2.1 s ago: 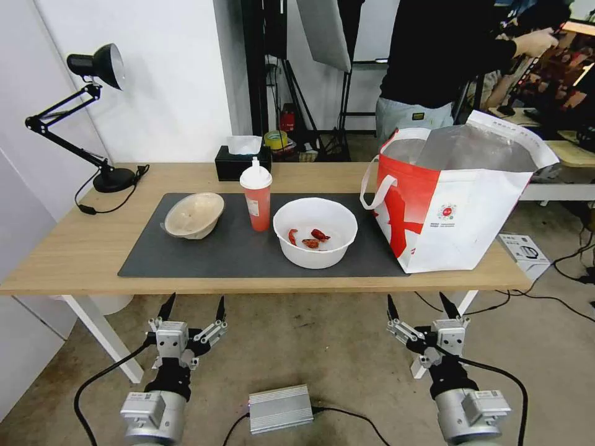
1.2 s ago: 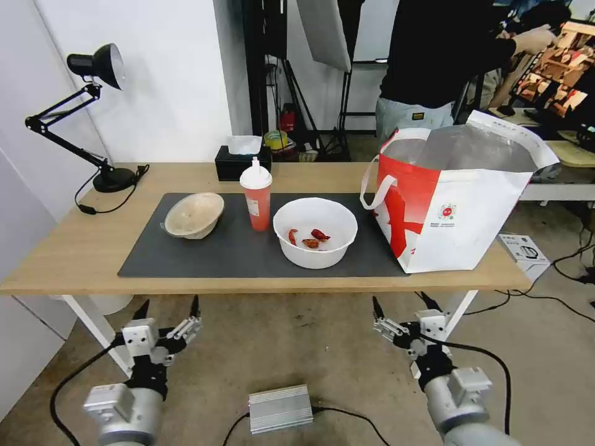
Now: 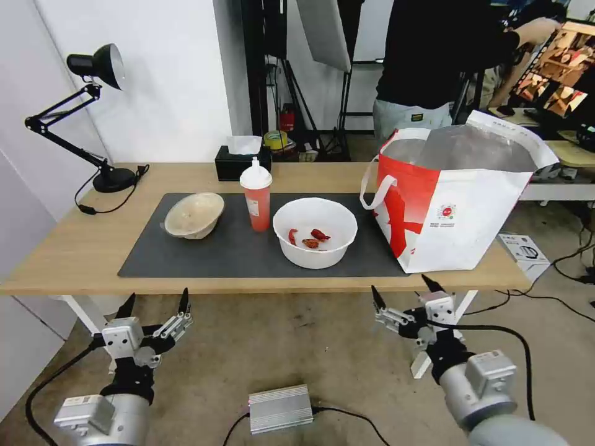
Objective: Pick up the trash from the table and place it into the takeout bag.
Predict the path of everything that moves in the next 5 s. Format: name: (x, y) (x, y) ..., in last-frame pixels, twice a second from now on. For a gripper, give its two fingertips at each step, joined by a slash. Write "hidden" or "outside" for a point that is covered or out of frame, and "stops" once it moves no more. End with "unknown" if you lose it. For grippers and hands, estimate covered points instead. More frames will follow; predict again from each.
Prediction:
robot's left gripper: (133, 298)/(187, 291) (130, 298)/(186, 291) (138, 299)/(192, 293) (133, 303)/(188, 295) (129, 307)/(185, 300) (125, 305)/(181, 298) (126, 305)/(181, 297) (127, 307)/(182, 299) (132, 308)/(186, 301) stops
robot's right gripper: (423, 279)/(373, 290) (426, 267)/(376, 280) (398, 227)/(353, 250) (367, 180)/(330, 203) (321, 153)/(289, 175) (281, 171)/(253, 196) (297, 193)/(272, 221) (304, 205)/(281, 234) (309, 211)/(286, 239) (302, 220)/(280, 249) (299, 227)/(278, 256)

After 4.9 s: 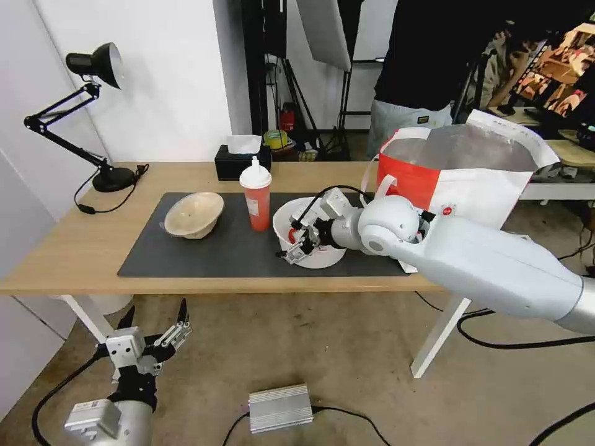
white plastic bowl with food scraps: (315, 232) (315, 232) (315, 232) (316, 232) (317, 228) (313, 224) (316, 220) (318, 206) (320, 192) (320, 163) (320, 132)
robot's right gripper: (299, 226)/(278, 255) (304, 228)/(283, 257) (304, 227)/(283, 255) (299, 233)/(283, 254) (293, 244)/(289, 250) (288, 247)/(288, 247) (287, 237)/(286, 238) (293, 224)/(293, 224) (292, 205)/(292, 205) (279, 174)/(279, 174) (274, 143)/(274, 144)

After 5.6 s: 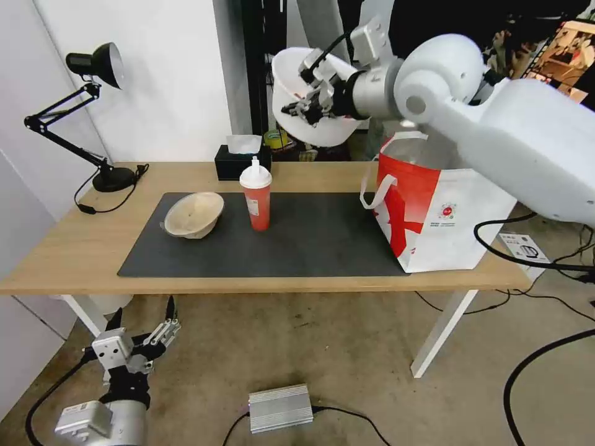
white plastic bowl with food scraps: (319, 97) (351, 93) (383, 94) (409, 107) (432, 122) (432, 132) (424, 143) (413, 159) (405, 172) hidden hidden
robot's left gripper: (119, 313)/(172, 299) (115, 313)/(170, 299) (116, 313)/(171, 300) (115, 312)/(171, 299) (112, 314)/(169, 301) (114, 317)/(171, 305) (113, 320)/(170, 307) (111, 322)/(168, 308) (111, 319)/(168, 305) (118, 316)/(174, 303) (119, 315)/(174, 303)
robot's right gripper: (284, 110)/(284, 110) (317, 95)/(317, 95) (346, 105)/(346, 106) (385, 114)/(385, 115) (400, 125)/(400, 125) (399, 124)/(399, 124) (394, 135)/(394, 135) (392, 133)/(388, 133) (410, 138)/(389, 137) (440, 143)/(405, 148) (445, 137)/(409, 141)

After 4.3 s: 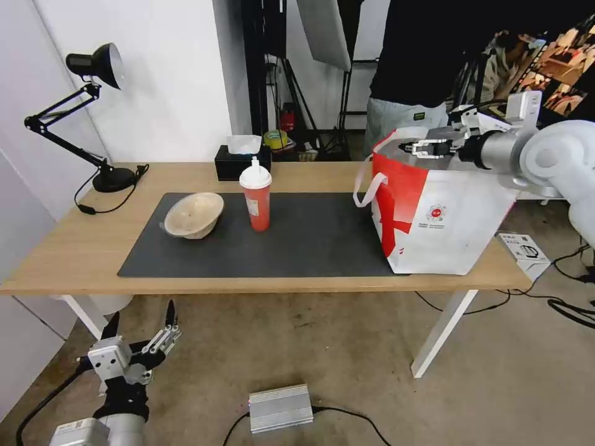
robot's right gripper: (436, 143)/(401, 146) (444, 143)/(408, 148) (452, 103)/(411, 108) (474, 96)/(414, 114) (470, 175)/(408, 181) (454, 233)/(394, 239) (439, 267)/(382, 272) (430, 290)/(377, 291) (423, 294)/(370, 295) (419, 289)/(365, 293) (365, 269)/(317, 294)

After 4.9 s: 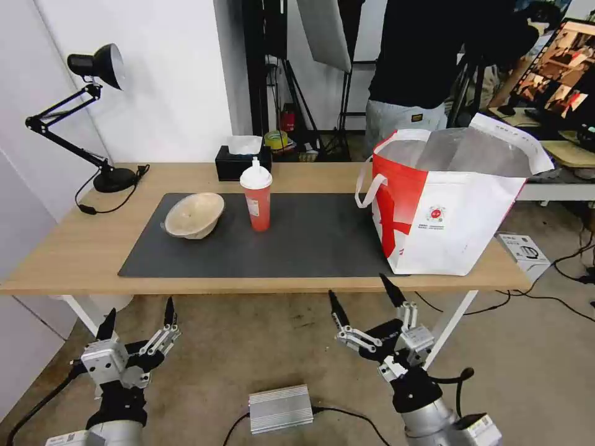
robot's left gripper: (113, 314)/(171, 301) (111, 318)/(169, 304) (106, 321)/(166, 306) (101, 323)/(161, 306) (107, 325)/(165, 309) (117, 323)/(171, 307) (124, 320)/(176, 306) (129, 320)/(180, 307) (131, 322)/(181, 309) (130, 325)/(180, 312) (131, 328)/(181, 314)
robot's right gripper: (378, 274)/(329, 293) (354, 246)/(309, 278) (333, 222)/(291, 247) (318, 199)/(280, 213) (310, 187)/(272, 197) (292, 191)/(256, 200) (287, 191)/(254, 200) (281, 186)/(248, 195) (278, 189)/(246, 196) (273, 190)/(242, 197) (268, 193)/(244, 198)

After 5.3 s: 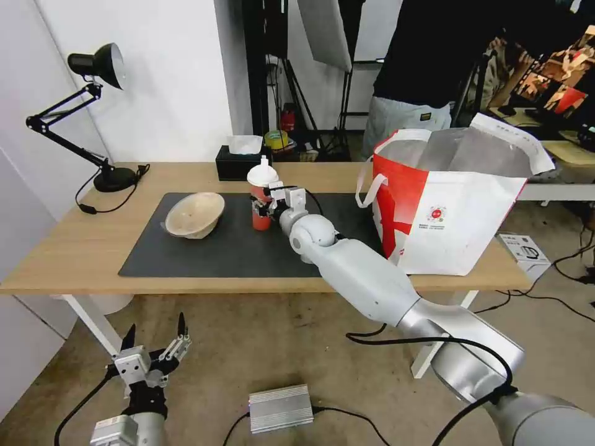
red drink cup with white lid: (262, 195) (271, 182) (289, 142) (324, 111) (379, 107) (431, 111) (458, 109) (469, 106) (463, 98) (455, 107) (446, 136)
red and white takeout bag: (446, 194) (446, 194) (446, 194) (446, 194) (446, 194) (448, 194) (454, 194) (459, 195) (454, 198) stops
robot's left gripper: (133, 329)/(183, 315) (130, 329)/(180, 315) (119, 333)/(172, 317) (115, 329)/(169, 313) (113, 323)/(168, 308) (117, 318)/(172, 304) (124, 318)/(178, 305) stops
robot's right gripper: (266, 198)/(253, 201) (265, 182)/(264, 183) (285, 145)/(284, 145) (310, 116)/(309, 116) (368, 113)/(366, 114) (426, 120)/(424, 121) (452, 117)/(450, 118) (459, 111)/(457, 111) (452, 104)/(450, 104) (443, 115)/(442, 115) (439, 140)/(437, 140)

